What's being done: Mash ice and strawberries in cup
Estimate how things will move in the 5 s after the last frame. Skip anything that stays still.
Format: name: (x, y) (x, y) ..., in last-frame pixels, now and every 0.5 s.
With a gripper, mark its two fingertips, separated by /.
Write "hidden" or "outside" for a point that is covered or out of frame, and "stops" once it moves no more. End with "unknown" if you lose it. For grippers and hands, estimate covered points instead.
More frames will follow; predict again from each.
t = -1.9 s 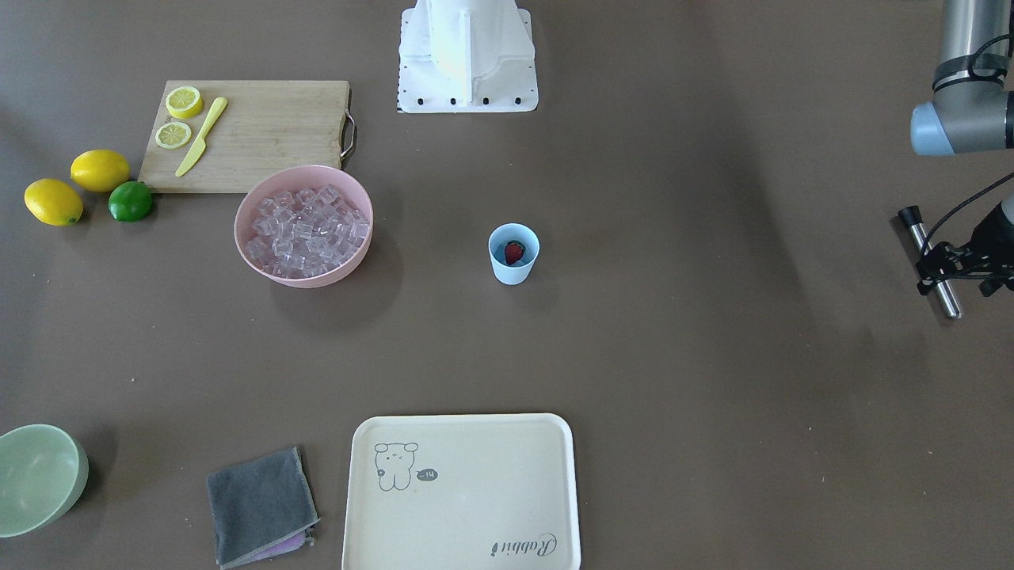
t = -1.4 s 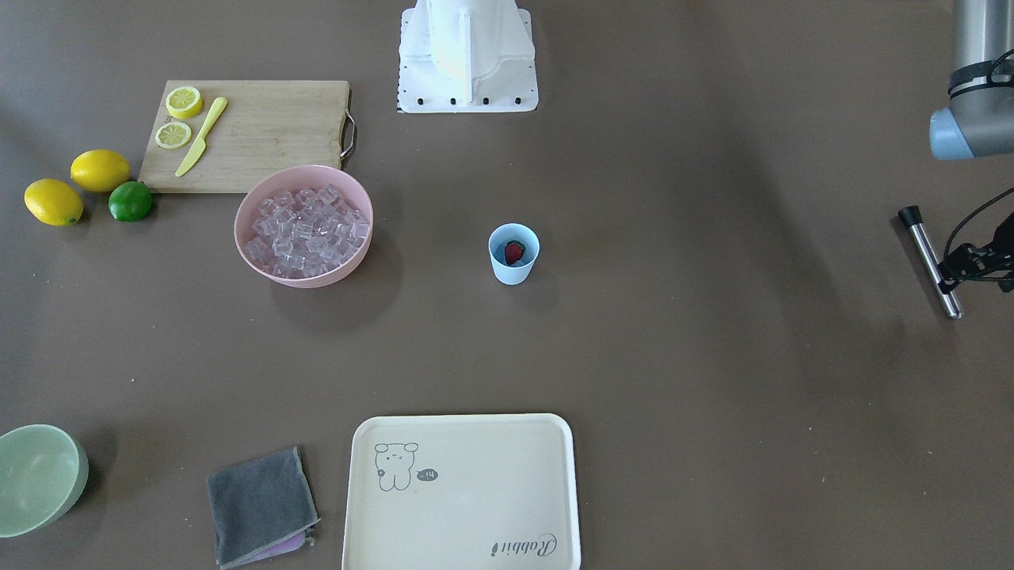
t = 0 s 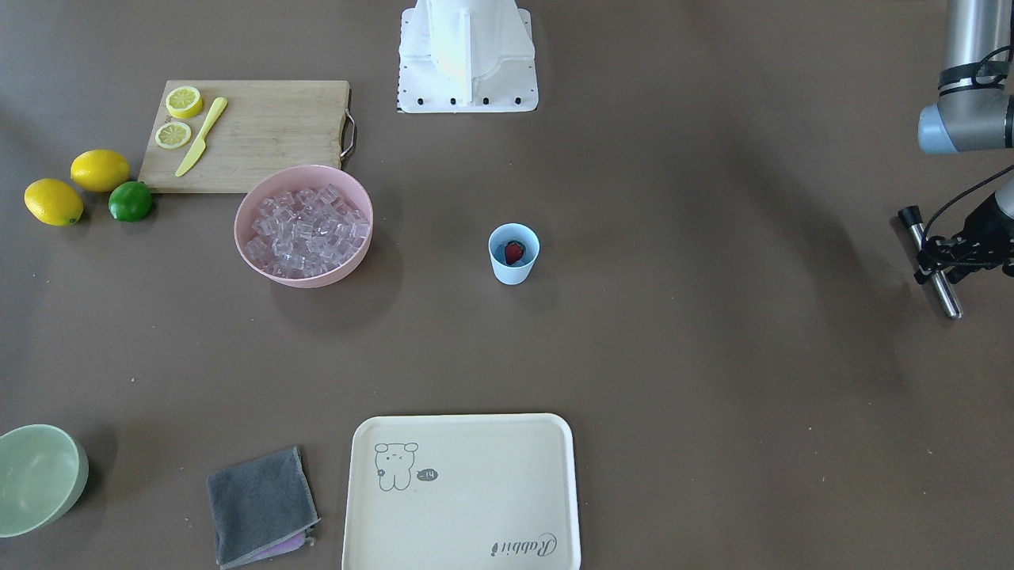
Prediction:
steel muddler with black tip: (930, 263) (926, 263) (913, 274) (826, 277) (674, 271) (568, 242) (509, 211) (512, 220) (515, 228) stops
robot's left gripper: (950, 280)/(918, 280) (936, 282)/(922, 282) (923, 293)/(908, 292) (846, 334)/(829, 327) (662, 317)/(644, 302) (552, 252)/(536, 233) (510, 215)/(495, 195) (528, 242)/(513, 224) (520, 243)/(506, 227) (517, 239)/(505, 223) (510, 226)/(498, 210)

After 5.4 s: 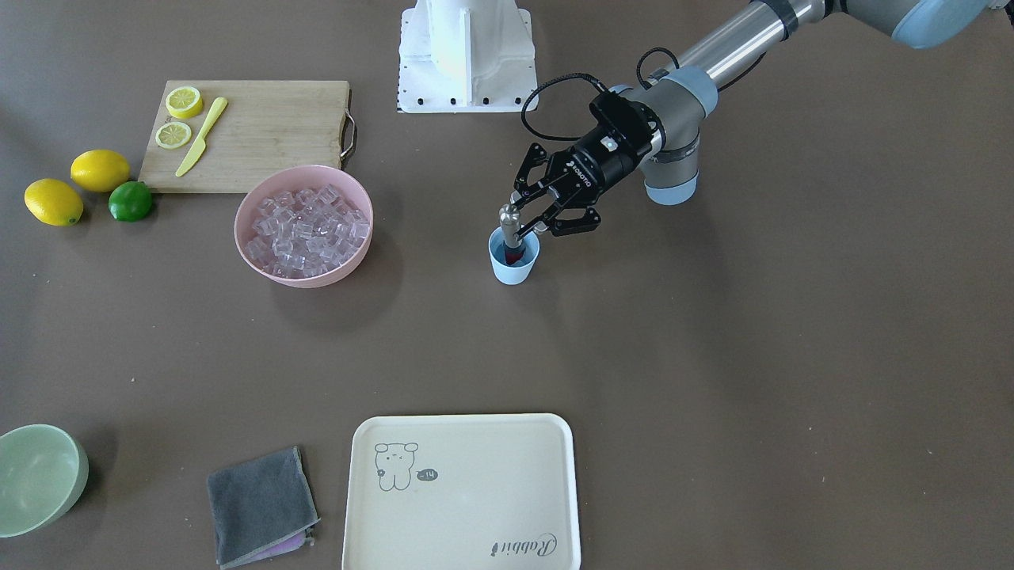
steel muddler with black tip: (512, 234) (580, 237) (648, 239) (762, 244) (873, 253) (920, 266) (914, 274) (908, 280) stops
robot's left gripper: (511, 237)/(498, 221) (507, 232)/(494, 216) (573, 242)/(558, 225) (789, 259)/(776, 248) (887, 280)/(875, 277) (929, 287)/(916, 284) (976, 289)/(933, 279) outside/(1001, 251) outside outside outside

